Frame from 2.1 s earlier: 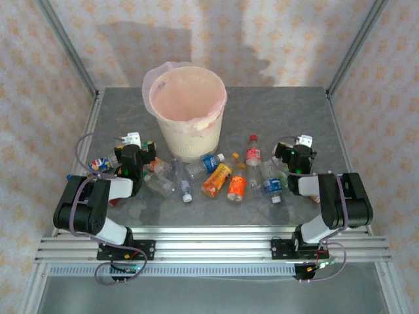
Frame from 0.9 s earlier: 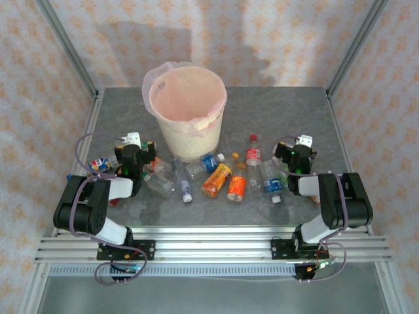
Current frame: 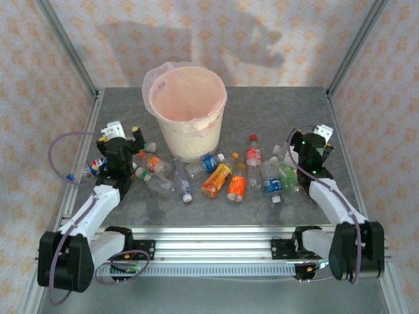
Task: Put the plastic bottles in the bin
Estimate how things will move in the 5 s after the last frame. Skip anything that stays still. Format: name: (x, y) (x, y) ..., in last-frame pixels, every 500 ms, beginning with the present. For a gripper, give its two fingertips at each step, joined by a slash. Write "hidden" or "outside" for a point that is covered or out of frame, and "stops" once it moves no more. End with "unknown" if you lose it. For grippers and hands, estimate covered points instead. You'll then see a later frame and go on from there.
clear blue-label water bottle: (272, 181) (272, 181) (272, 181) (272, 181) (272, 181) (272, 181) (272, 180) (272, 178) (271, 177) (269, 171) (269, 158)
robot's left gripper: (107, 136)/(132, 129) (94, 151)/(118, 138) (97, 159)/(120, 146) (99, 160)/(122, 146) stops
robot's right gripper: (300, 132)/(322, 142) (303, 150)/(324, 165) (295, 172)/(316, 188) (281, 182)/(297, 193) (270, 182)/(289, 191) (265, 180)/(285, 188) (266, 178)/(284, 184) (266, 175)/(282, 181) (264, 175)/(281, 181) (264, 174)/(279, 179) (267, 171)/(279, 175)

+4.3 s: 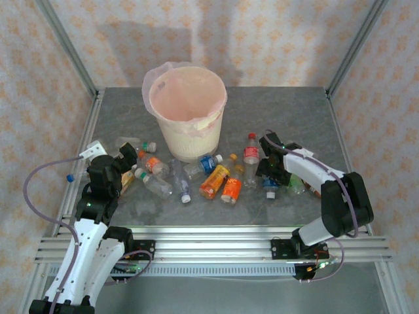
clear blue-label water bottle: (270, 177) (269, 164) (268, 150) (247, 102) (211, 81) (203, 93) hidden hidden hidden hidden hidden
orange-label bottle with gold cap: (233, 186) (234, 186) (235, 186) (235, 186) (235, 186) (235, 186) (238, 187) (241, 188) stops
cream bin with pink liner: (187, 111) (187, 111) (187, 111) (187, 111) (187, 111) (188, 111) (192, 112) (197, 113) (201, 114) stops
robot's left gripper: (102, 158)/(125, 145) (102, 158)/(124, 145) (102, 158)/(125, 145) (106, 158)/(129, 145) (109, 154)/(132, 142) (117, 150)/(139, 138) (129, 143)/(151, 133) (131, 139)/(152, 130) (126, 137)/(148, 127) (116, 137)/(139, 126) (109, 144)/(133, 132)
robot's right gripper: (263, 174)/(280, 180) (266, 174)/(278, 178) (267, 163)/(279, 167) (247, 99)/(258, 103) (202, 75)/(213, 76) (198, 94)/(208, 94) (208, 98)/(218, 97) (205, 101)/(224, 97) (205, 89)/(229, 85) (243, 105)/(269, 107) (266, 164)/(289, 173)

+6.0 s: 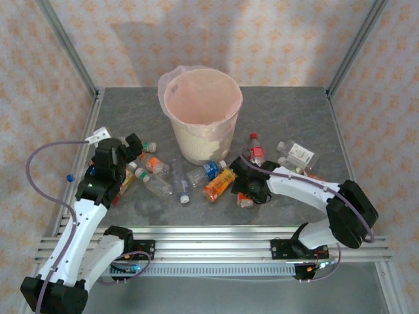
orange-label bottle with gold cap: (244, 188) (245, 188) (247, 176) (246, 142) (242, 99) (226, 85) (208, 88) (204, 96) (202, 107) (200, 122) (199, 128)
robot's right gripper: (239, 190)/(257, 195) (238, 193)/(253, 197) (240, 187)/(252, 190) (248, 151)/(262, 155) (236, 110)/(252, 111) (212, 87)/(228, 86) (198, 99)/(212, 96) (198, 106)/(211, 103) (195, 113)/(214, 108) (192, 110)/(215, 104) (198, 88)/(225, 83)

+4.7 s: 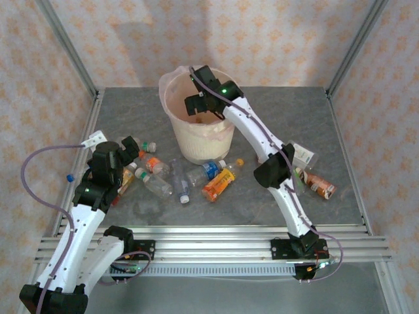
robot's left gripper: (103, 154)/(126, 140) (101, 153)/(125, 139) (99, 149)/(125, 138) (95, 158)/(123, 158) (102, 166)/(128, 170) (109, 174)/(132, 181) (109, 178)/(131, 186) (111, 177)/(133, 185) (116, 179)/(134, 186) (118, 180)/(134, 187) (119, 180)/(132, 186)
robot's right gripper: (193, 107)/(216, 101) (209, 74)/(238, 71) (255, 95)/(287, 98) (281, 114)/(312, 123) (289, 118)/(319, 128) (302, 121)/(335, 131) (310, 125)/(343, 135) (308, 126)/(342, 136) (309, 126)/(342, 136) (313, 129)/(346, 140) (316, 130)/(348, 141)

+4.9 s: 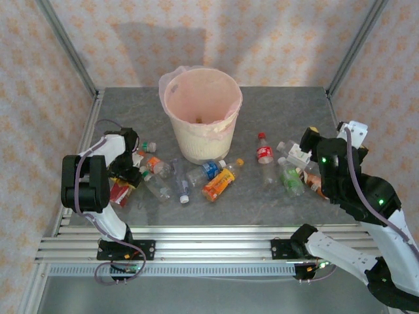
red and gold tea bottle: (123, 185) (118, 171) (124, 130) (156, 76) (174, 81) (192, 86) (195, 99) (197, 112) (197, 119) (195, 123) (195, 123)
robot's left gripper: (119, 181)/(132, 186) (114, 166)/(128, 171) (117, 122)/(134, 125) (146, 68)/(164, 73) (185, 58)/(202, 66) (189, 70)/(204, 79) (192, 86)/(204, 96) (193, 98)/(203, 109) (189, 99)/(201, 113) (189, 89)/(205, 107) (171, 67)/(198, 84)
robot's right gripper: (314, 129)/(347, 141) (316, 130)/(349, 142) (309, 131)/(341, 143) (292, 134)/(322, 144) (284, 137)/(312, 147) (284, 138)/(312, 148) (288, 138)/(315, 150) (287, 139)/(315, 150) (286, 139)/(313, 151) (276, 142)/(303, 151) (264, 149)/(291, 156)

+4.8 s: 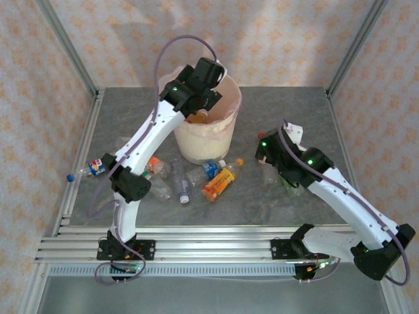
orange juice bottle with yellow cap: (221, 182) (221, 182) (221, 182) (221, 182) (221, 182) (221, 182) (224, 184) (229, 186) (233, 181) (236, 166) (239, 125)
robot's left gripper: (189, 75)/(208, 93) (140, 81)/(174, 90) (115, 132)/(145, 125) (110, 151)/(137, 139) (109, 152)/(136, 140) (111, 152)/(138, 140) (112, 152)/(139, 140) stops
robot's right gripper: (266, 147)/(293, 154) (266, 153)/(290, 160) (256, 165)/(276, 173) (233, 168)/(251, 177) (225, 173)/(242, 181) (222, 172)/(240, 180) (226, 174)/(244, 182) (229, 174)/(247, 182) (232, 176)/(245, 182) (243, 150)/(257, 155) (261, 106)/(279, 109)

